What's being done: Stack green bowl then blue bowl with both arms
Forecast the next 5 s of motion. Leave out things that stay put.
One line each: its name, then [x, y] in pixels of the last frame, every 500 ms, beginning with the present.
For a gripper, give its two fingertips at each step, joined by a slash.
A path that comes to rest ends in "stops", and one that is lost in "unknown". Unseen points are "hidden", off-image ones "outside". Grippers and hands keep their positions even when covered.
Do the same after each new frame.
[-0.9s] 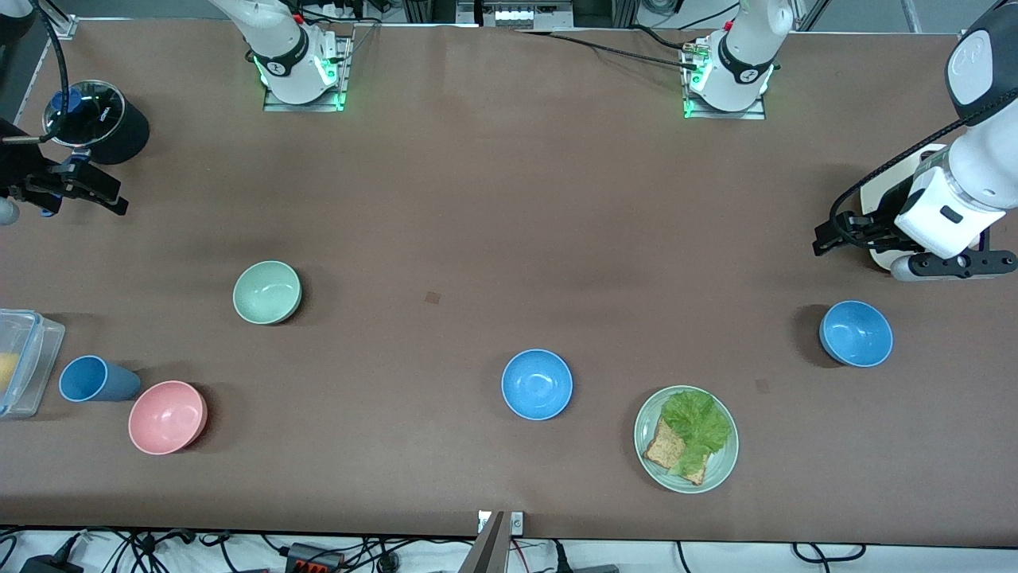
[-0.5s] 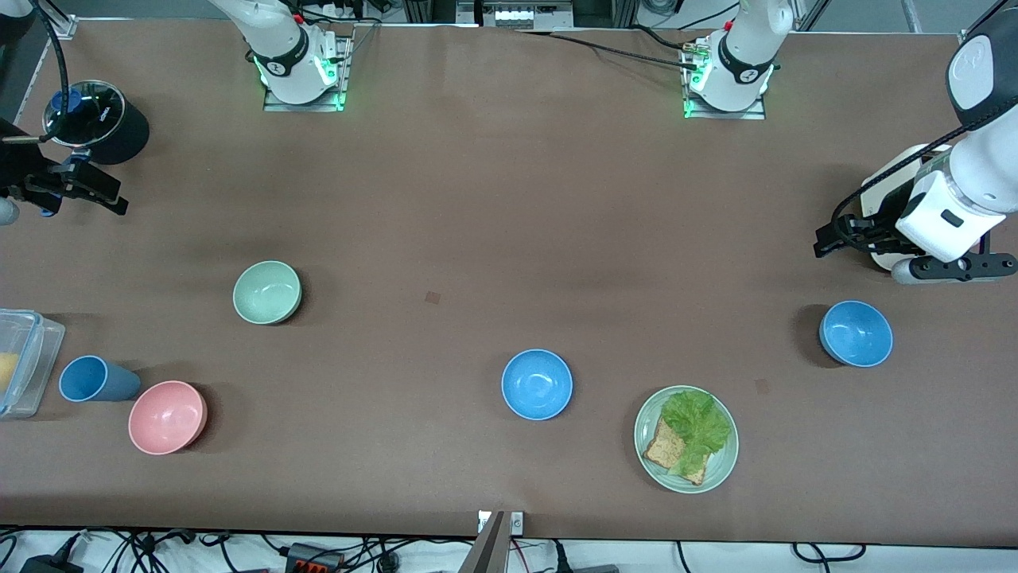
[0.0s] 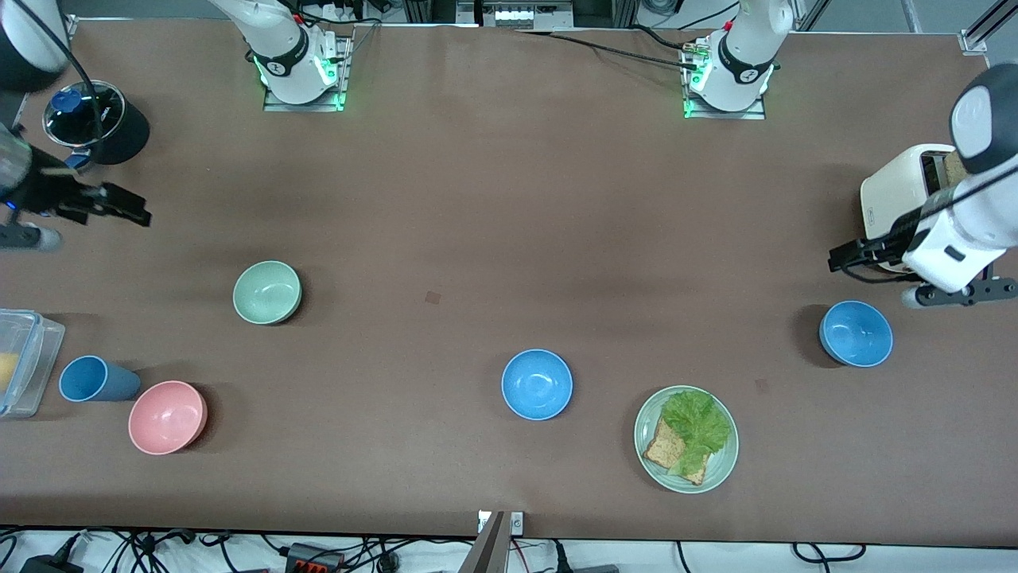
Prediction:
green bowl: [267, 293] [267, 293] [267, 293] [276, 292] [359, 280] [442, 258] [514, 239] stops
blue bowl: [856, 334] [856, 334] [856, 334] [856, 334] [856, 334] [842, 326] [822, 314] [759, 282] [676, 272] [592, 268] [563, 255]
robot's left gripper: [832, 266]/[886, 261] [853, 310]/[900, 305] [885, 321]/[931, 321] [873, 323]/[914, 326] [865, 329]/[891, 331] [878, 336]/[880, 336] [855, 321]/[856, 321] [789, 282]/[790, 282] [707, 267]/[708, 267] [615, 259]/[617, 259] [565, 244]/[567, 243]
robot's right gripper: [88, 218]/[145, 220] [172, 284]/[218, 285] [211, 292]/[248, 293] [243, 292]/[247, 292] [329, 289]/[332, 288] [443, 246]/[446, 245] [482, 240]/[484, 240] [478, 245]/[495, 245] [348, 274]/[398, 284] [180, 309]/[233, 318] [33, 271]/[98, 276]

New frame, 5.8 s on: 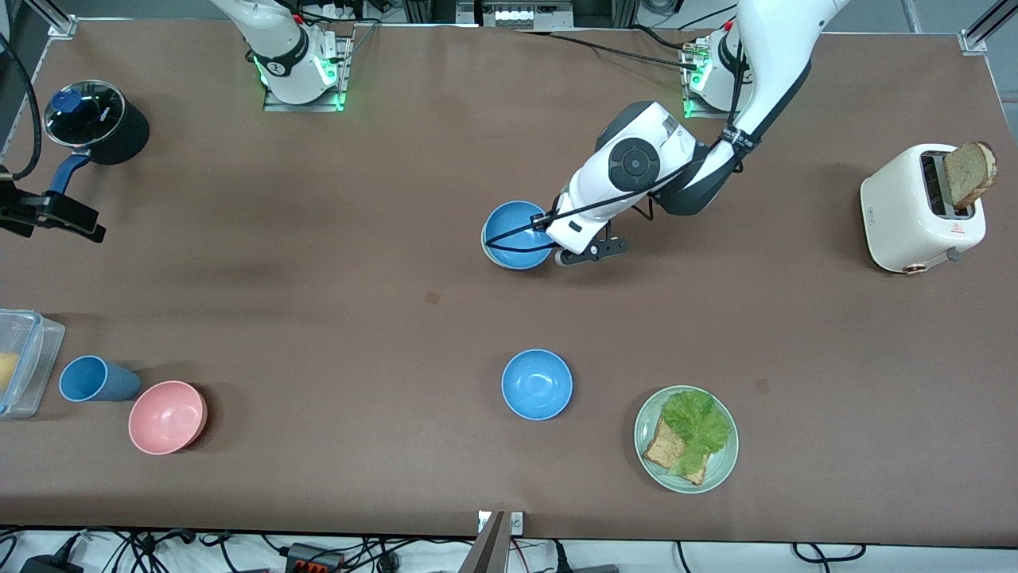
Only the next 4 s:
robot's left gripper: [549, 229]/[550, 228] [548, 230]/[549, 230] [552, 237]/[556, 235] [591, 258]/[597, 256] [642, 270]/[648, 269] [723, 288]/[735, 288] [808, 251]/[830, 253] [796, 223]/[855, 226] [797, 222]/[855, 225]
robot's right gripper: [34, 231]/[99, 236] [35, 224]/[102, 228] [45, 224]/[110, 227] [57, 202]/[120, 205] [63, 196]/[126, 198] stops

